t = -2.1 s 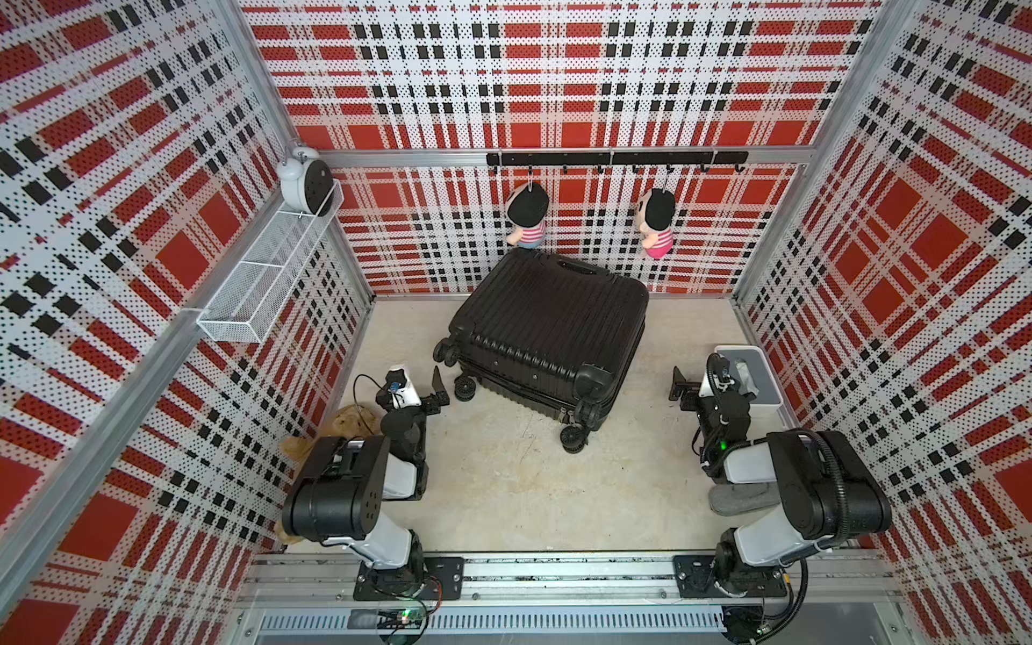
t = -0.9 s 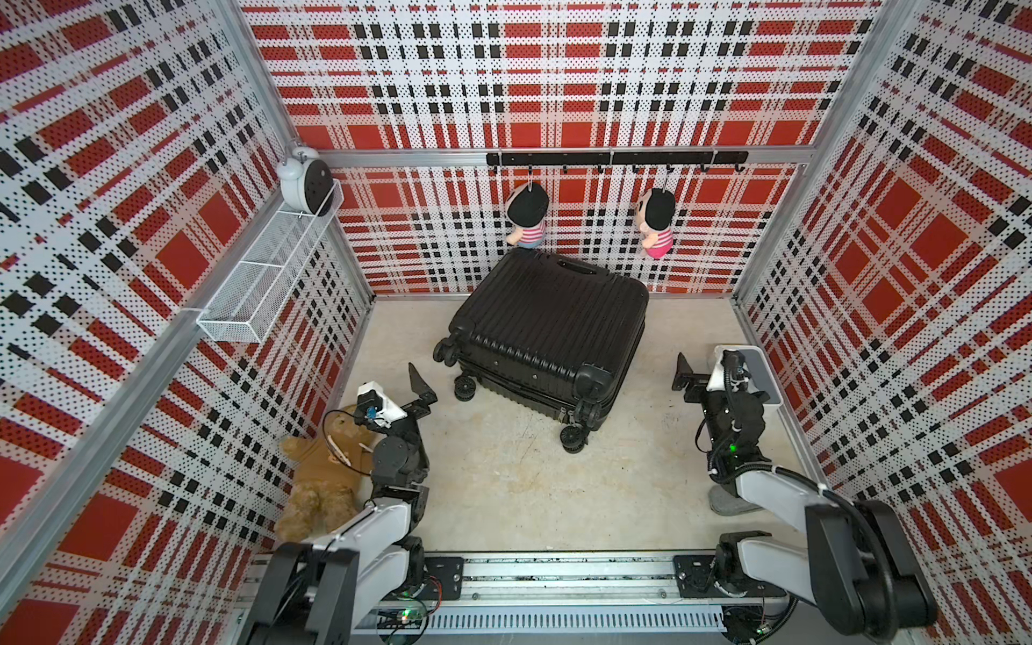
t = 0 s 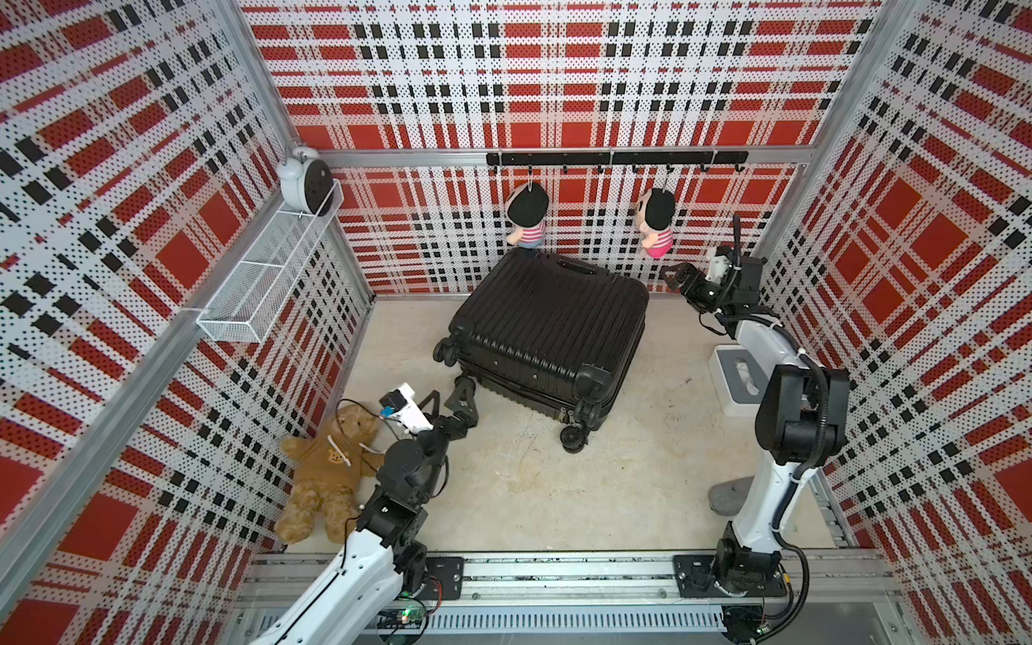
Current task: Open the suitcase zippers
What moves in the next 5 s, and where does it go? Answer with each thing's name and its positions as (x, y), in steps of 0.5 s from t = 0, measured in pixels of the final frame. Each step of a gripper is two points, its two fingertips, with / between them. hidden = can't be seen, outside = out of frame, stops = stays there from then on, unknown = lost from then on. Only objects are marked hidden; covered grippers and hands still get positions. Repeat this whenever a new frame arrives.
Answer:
black hard-shell suitcase: (547, 337) (547, 337) (536, 335) (522, 333) (509, 331) stops
robot's left gripper: (439, 392)/(469, 382) (515, 449)/(551, 452) (467, 391)/(495, 377) (435, 364)/(456, 345) (427, 399)/(449, 384) (462, 436)/(484, 426) (441, 423)/(466, 410) (452, 409)/(466, 403) (473, 407)/(473, 407) (513, 414)/(516, 414) (480, 399)/(489, 397)
robot's right gripper: (661, 271)/(679, 288) (617, 280)/(636, 292) (613, 299)/(632, 306) (583, 304)/(605, 308) (573, 310)/(595, 314) (569, 317)/(597, 319) (577, 342)/(605, 341) (583, 341)/(609, 341) (581, 342)/(606, 341) (563, 379)/(590, 372) (540, 438)/(564, 426)

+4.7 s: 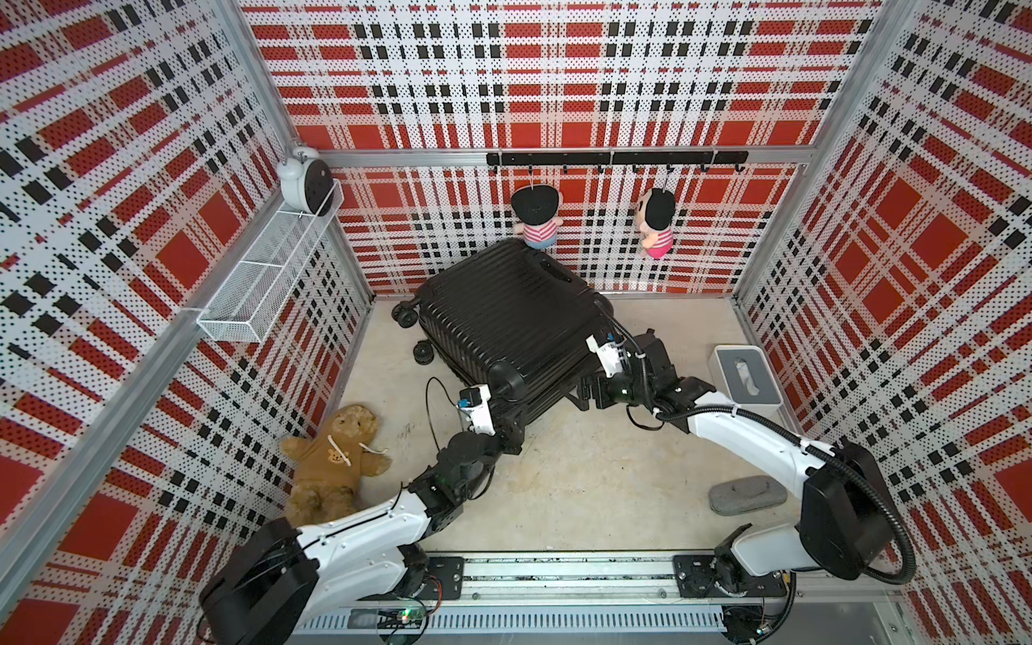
robot's left gripper: (514, 405)/(526, 405) (444, 385)/(448, 382) (418, 409)/(428, 398) (445, 419)/(460, 410) (451, 405)/(469, 398) (449, 405)/(467, 398) (453, 399)/(468, 394) (461, 391)/(462, 391) (439, 407)/(448, 402) (427, 381)/(430, 378) (441, 382)/(442, 381)
robot's right gripper: (560, 391)/(588, 382) (518, 452)/(542, 436) (515, 406)/(542, 394) (542, 385)/(567, 377) (574, 357)/(596, 354) (578, 356)/(599, 353) (579, 359)/(599, 358) (577, 360)/(597, 359) (573, 364)/(593, 363) (560, 375)/(581, 371) (556, 384)/(580, 377)

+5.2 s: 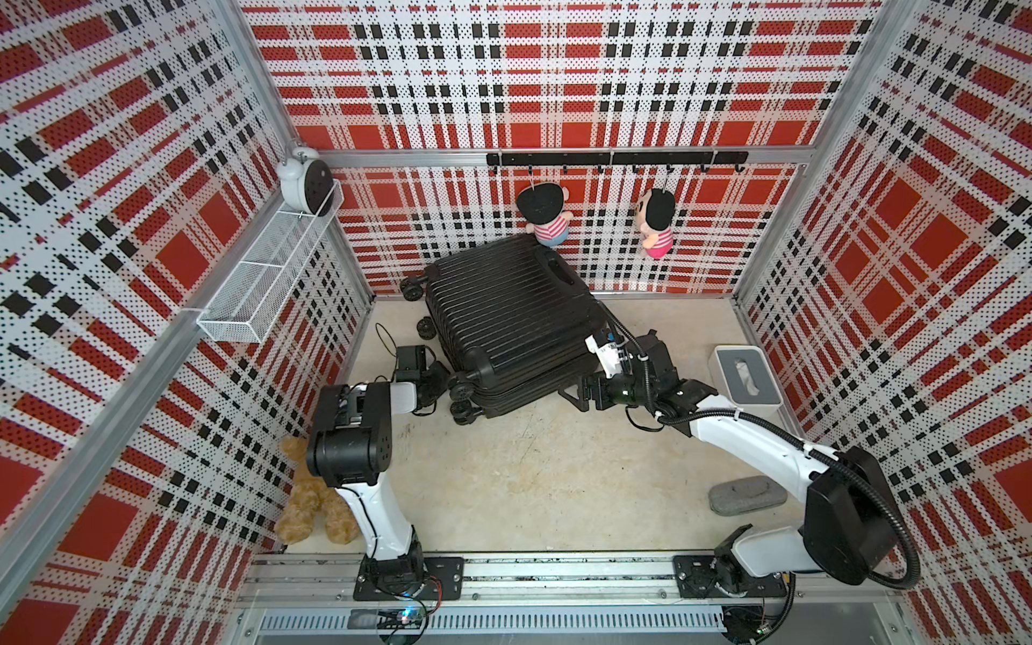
black hard-shell suitcase: (510, 324) (540, 319) stops
robot's left gripper: (449, 380)/(449, 379) (515, 399)/(515, 399) (532, 429)/(532, 429) (513, 423)/(513, 423) (503, 418)/(503, 418) (506, 420)/(506, 420) (506, 420)/(506, 420) (504, 420)/(505, 419) (505, 420)/(506, 420) (507, 413)/(508, 413) (526, 372)/(549, 366)
robot's right gripper: (559, 390)/(584, 383) (564, 439)/(587, 429) (576, 444)/(592, 439) (563, 420)/(578, 416) (559, 418)/(574, 415) (550, 409)/(564, 405) (548, 406)/(561, 403) (547, 401)/(552, 400) (552, 400)/(553, 400) (583, 407)/(584, 407) (613, 393)/(614, 393)

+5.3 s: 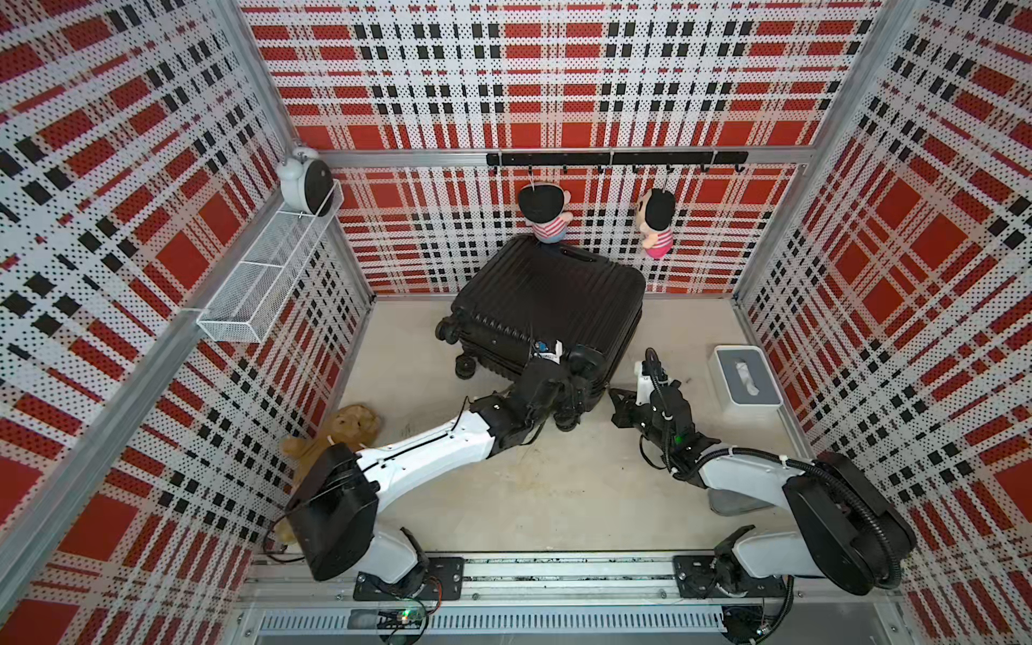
black hard-shell suitcase: (547, 322) (518, 324) (490, 325) (461, 326) (402, 329) (422, 350) (430, 360) stops
brown teddy bear: (329, 471) (329, 471) (329, 471) (329, 471) (329, 471) (328, 493) (325, 501) stops
plush doll with blue shorts: (545, 211) (539, 214) (532, 218) (526, 221) (537, 216) (533, 221) (524, 223) (530, 220) stops
robot's left gripper: (556, 383)/(587, 384) (577, 393)/(590, 395) (541, 405)/(558, 407) (444, 399)/(459, 391) (429, 401)/(443, 391) (500, 422)/(515, 416) (503, 448)/(517, 443) stops
robot's right gripper: (612, 391)/(613, 391) (612, 391)/(612, 391) (610, 388)/(611, 388) (608, 396)/(609, 396) (565, 404)/(573, 400) (564, 397)/(591, 384) (549, 388)/(573, 368) (523, 395)/(545, 371) (526, 385)/(540, 370) stops

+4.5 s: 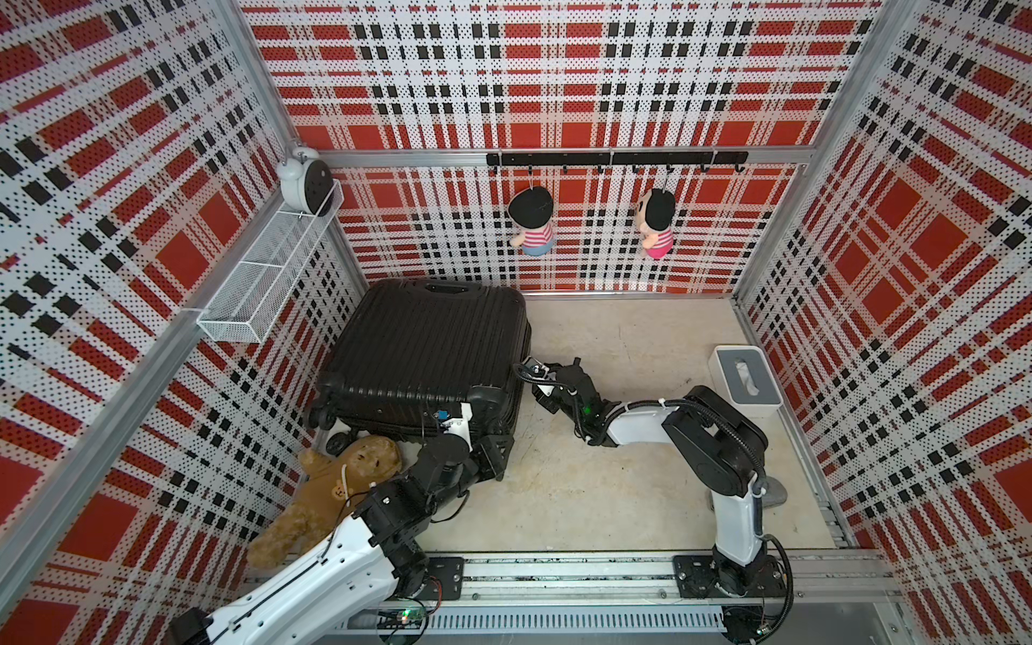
robot's right gripper: (531, 381)/(544, 366) (527, 385)/(541, 369) (526, 385)/(539, 370) (520, 379)/(530, 369) (523, 373)/(524, 372) (522, 389)/(528, 381) (526, 390)/(539, 369) (518, 393)/(530, 374) stops

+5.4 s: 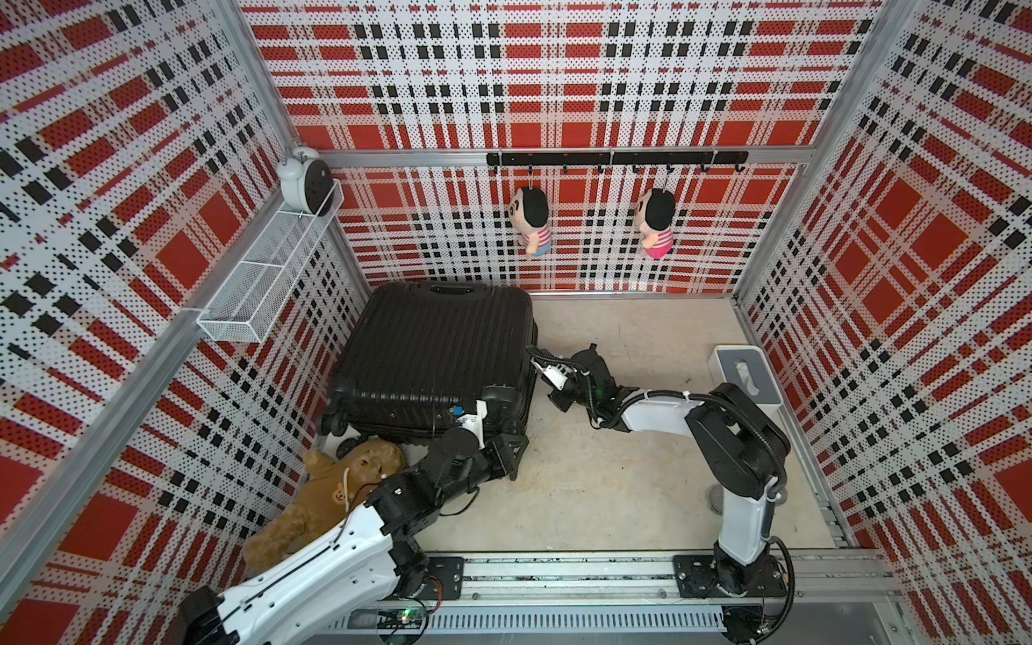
black hard-shell suitcase: (435, 363) (477, 345) (503, 333) (498, 331) (498, 331) (498, 331) (500, 331) (505, 332) stops
robot's left gripper: (515, 448)/(528, 443) (550, 450)/(563, 450) (473, 421)/(484, 415) (473, 424)/(474, 423) (473, 423)/(474, 422) (474, 423)/(474, 423) (480, 420)/(483, 419) (470, 421)/(493, 411) (495, 409)/(537, 400) (473, 420)/(479, 418) (464, 414)/(504, 401)
robot's right gripper: (544, 376)/(545, 376) (604, 395)/(605, 394) (591, 420)/(592, 419) (558, 409)/(584, 390) (554, 386)/(568, 376) (553, 389)/(561, 383) (556, 387)/(557, 387) (571, 383)/(571, 383) (576, 375)/(576, 376) stops

